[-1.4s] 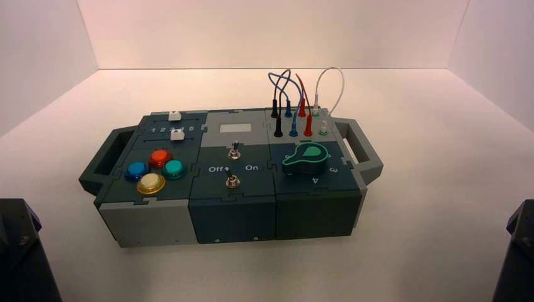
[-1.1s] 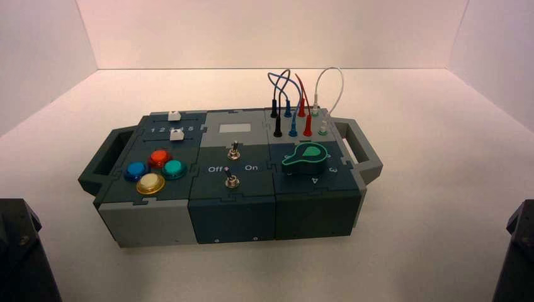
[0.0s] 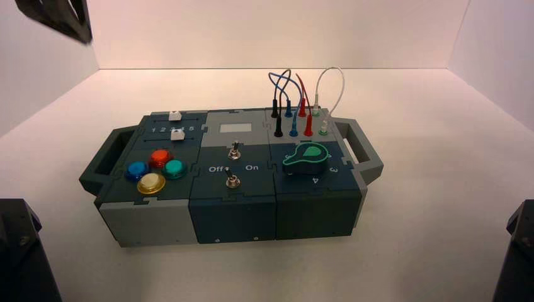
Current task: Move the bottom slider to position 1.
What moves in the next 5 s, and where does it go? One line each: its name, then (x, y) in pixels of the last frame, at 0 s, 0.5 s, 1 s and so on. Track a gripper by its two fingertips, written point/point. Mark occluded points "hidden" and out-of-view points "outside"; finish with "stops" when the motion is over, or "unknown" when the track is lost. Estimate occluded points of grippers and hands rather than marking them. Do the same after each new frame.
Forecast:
white slider knob: (177, 134) (177, 134) (177, 134) (177, 134) (177, 134) (177, 134) (177, 134) (177, 134) (176, 134) (170, 134) (162, 135)
robot's left gripper: (79, 36)/(79, 36) (91, 63)/(91, 63) (81, 54)/(81, 54) (66, 51)/(66, 51) stops
robot's right gripper: outside (394, 1)/(394, 1) (313, 48)/(313, 48) (257, 79)/(257, 79) (219, 107)/(220, 107) (190, 121)/(191, 121) (191, 132)/(191, 132) (191, 129)/(191, 130) (188, 133)/(188, 133) (183, 136)/(183, 136) (169, 138)/(170, 138)

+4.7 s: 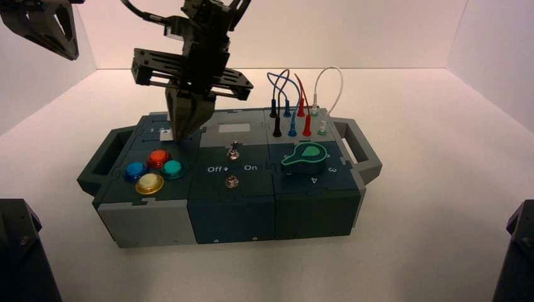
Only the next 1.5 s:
white slider knob: (166, 134) (159, 135) (154, 135) (148, 136)
robot's right gripper: (176, 138)/(176, 138) (168, 138)/(168, 138) (163, 136)/(163, 136) (151, 138)/(151, 138)

